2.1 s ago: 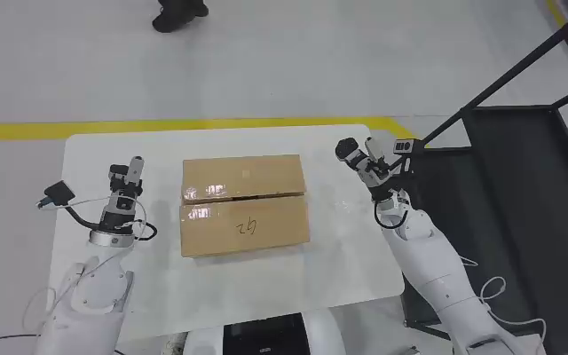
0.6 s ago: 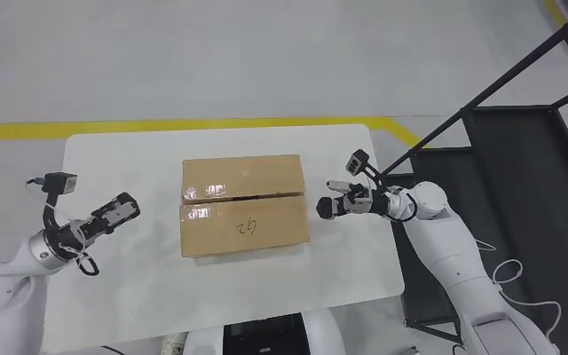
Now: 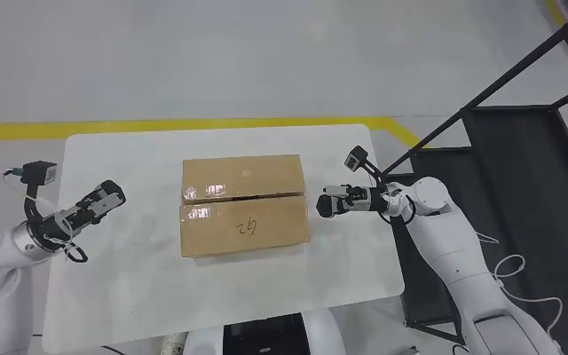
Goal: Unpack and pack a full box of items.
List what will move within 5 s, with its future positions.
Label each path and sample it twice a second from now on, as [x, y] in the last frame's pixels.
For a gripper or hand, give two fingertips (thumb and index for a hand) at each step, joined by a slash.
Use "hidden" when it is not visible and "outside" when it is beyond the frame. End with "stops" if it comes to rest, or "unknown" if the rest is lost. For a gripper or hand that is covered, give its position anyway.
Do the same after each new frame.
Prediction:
robot's left gripper: [125, 187]/[118, 199] [124, 186]/[118, 198] [111, 183]/[109, 193] [113, 184]/[112, 194] [118, 185]/[117, 194] [122, 188]/[121, 198] [125, 190]/[123, 201] [129, 194]/[127, 206] [140, 194]/[134, 204] [133, 194]/[127, 204] [131, 192]/[126, 200]
robot's right gripper: [326, 189]/[317, 208] [318, 198]/[314, 212] [312, 198]/[308, 206] [308, 204]/[300, 212] [312, 228]/[296, 235] [287, 288]/[285, 280] [276, 302]/[281, 271] [272, 312]/[283, 272] [274, 322]/[275, 283] [281, 240]/[276, 251] [298, 183]/[291, 203]

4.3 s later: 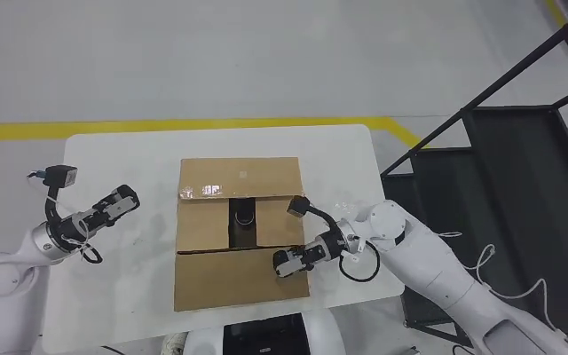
robot's left gripper: [139, 191]/[132, 202] [131, 192]/[125, 201] [134, 192]/[129, 200] [136, 194]/[131, 202] [134, 199]/[130, 207] [137, 199]/[133, 208] [139, 200]/[135, 209] [135, 200]/[130, 209] [128, 195]/[119, 204] [118, 196]/[109, 203] [112, 192]/[101, 199]
robot's right gripper: [280, 273]/[275, 267] [288, 197]/[286, 215] [301, 169]/[290, 187] [289, 140]/[277, 152] [253, 134]/[265, 136] [247, 133]/[265, 132] [245, 154]/[252, 162] [229, 203]/[250, 201] [218, 242]/[241, 239] [214, 231]/[239, 227] [200, 228]/[211, 220]

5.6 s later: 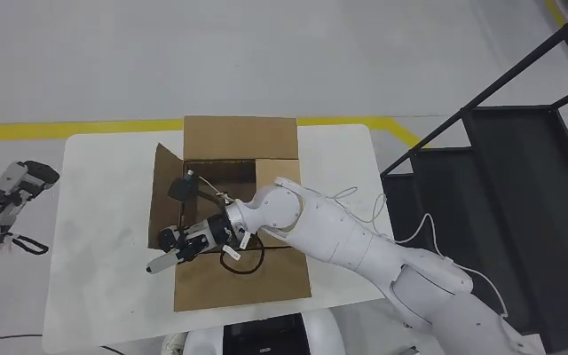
robot's left gripper: [49, 162]/[18, 166] [22, 155]/outside [56, 155]/[27, 157] [125, 157]/[87, 165] [148, 164]/[116, 165] [144, 194]/[132, 190] [174, 206]/[168, 202] [129, 144]/[101, 141] [192, 149]/[171, 158] [249, 191]/[250, 207] [255, 188]/[268, 193]
robot's right gripper: [151, 271]/[163, 244] [153, 268]/[162, 241] [153, 268]/[162, 241] [152, 269]/[161, 242] [141, 288]/[157, 258] [142, 259]/[156, 232] [193, 218]/[203, 192] [216, 214]/[224, 190] [257, 196]/[269, 184] [280, 196]/[291, 187] [281, 210]/[289, 199]

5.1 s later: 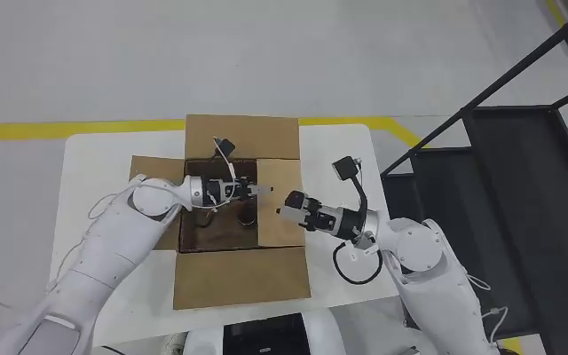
robot's left gripper: [257, 187]/[271, 189] [271, 161]/[273, 154] [296, 167]/[296, 154] [305, 163]/[304, 159] [243, 139]/[227, 136] [151, 156]/[129, 154] [109, 166]/[79, 159] stops
robot's right gripper: [279, 213]/[287, 202] [275, 239]/[274, 222] [267, 246]/[274, 231] [278, 230]/[295, 222] [297, 217]/[322, 223] [296, 223]/[325, 229] [281, 218]/[312, 220] [243, 222]/[278, 200] [219, 244]/[250, 208] stops

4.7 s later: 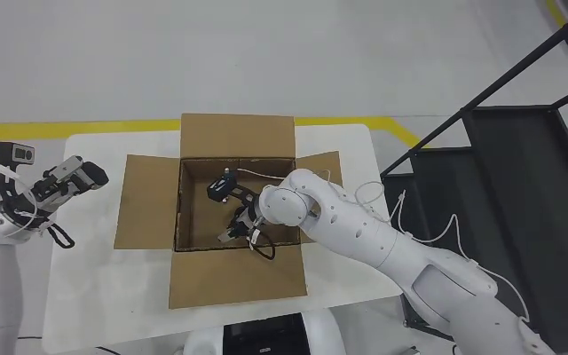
hollow metal cylinder: [242, 216] [242, 216] [242, 216] [242, 216] [242, 216] [246, 205] [255, 196] [275, 194] [325, 183] [375, 173] [377, 184]
robot's right gripper: [218, 242]/[250, 207] [218, 242]/[250, 207] [220, 238]/[252, 204] [223, 232]/[259, 202] [230, 223]/[254, 206] [225, 214]/[240, 203] [267, 193]/[280, 182] [262, 202]/[275, 190] [315, 156]/[328, 148] [385, 159]/[401, 158] [371, 182]/[386, 182]

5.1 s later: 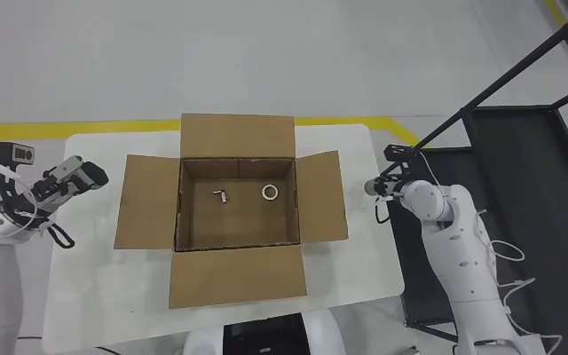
robot's right gripper: [368, 183]/[383, 184] [362, 181]/[378, 182] [360, 179]/[375, 181] [353, 172]/[387, 178] [350, 126]/[392, 128] [267, 185]/[306, 160] [249, 211]/[287, 182] [249, 211]/[287, 182] [241, 213]/[279, 182] [236, 209]/[275, 183] [244, 201]/[274, 188]

